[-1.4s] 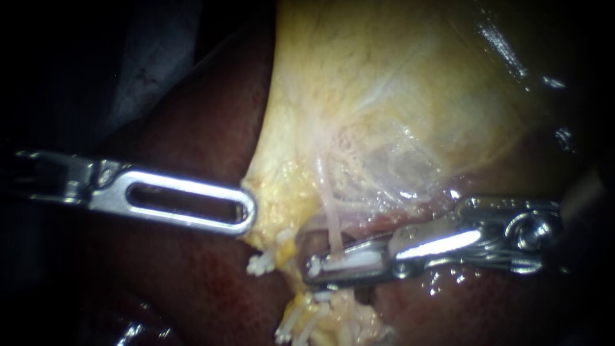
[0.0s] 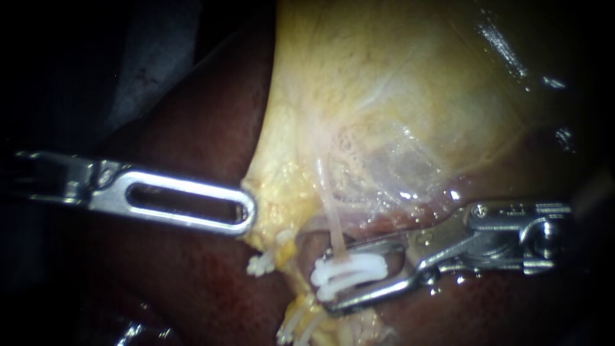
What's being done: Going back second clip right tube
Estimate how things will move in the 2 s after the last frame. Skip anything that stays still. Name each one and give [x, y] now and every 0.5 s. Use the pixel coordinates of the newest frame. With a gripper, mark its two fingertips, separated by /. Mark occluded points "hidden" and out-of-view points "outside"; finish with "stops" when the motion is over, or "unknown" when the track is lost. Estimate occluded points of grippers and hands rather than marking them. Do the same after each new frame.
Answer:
yellow gallbladder with tubes: [394, 115] [394, 115] [394, 115] [397, 115] [408, 115]
left gripper: [257, 212]/[252, 216] [257, 212]/[252, 216] [257, 212]/[252, 216] [260, 212]/[256, 216] [296, 217]/[290, 221]
right gripper: [324, 254]/[329, 309] [355, 232]/[360, 291] [406, 179]/[415, 248] [428, 150]/[440, 224] [430, 147]/[442, 222]

